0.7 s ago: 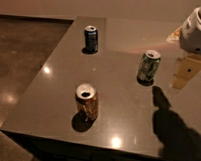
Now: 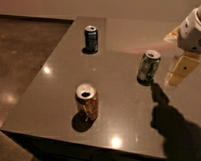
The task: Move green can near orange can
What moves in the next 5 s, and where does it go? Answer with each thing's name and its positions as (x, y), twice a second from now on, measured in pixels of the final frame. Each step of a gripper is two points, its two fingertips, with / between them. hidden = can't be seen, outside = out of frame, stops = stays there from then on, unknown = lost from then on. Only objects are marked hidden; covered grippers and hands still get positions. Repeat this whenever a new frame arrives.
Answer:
green can: (149, 66) (149, 66) (149, 66) (149, 66) (148, 67) (148, 68) (143, 71) (134, 78) (125, 86) (117, 92) (112, 96)
robot gripper: (168, 88)/(165, 39) (160, 81)/(160, 39) (154, 78)/(155, 41) (150, 77)/(151, 44) (147, 73)/(147, 50) (144, 71)/(145, 54) (140, 74)/(140, 57) (133, 82)/(131, 62) (123, 91)/(120, 70) (115, 98)/(111, 76) (110, 103)/(106, 79)

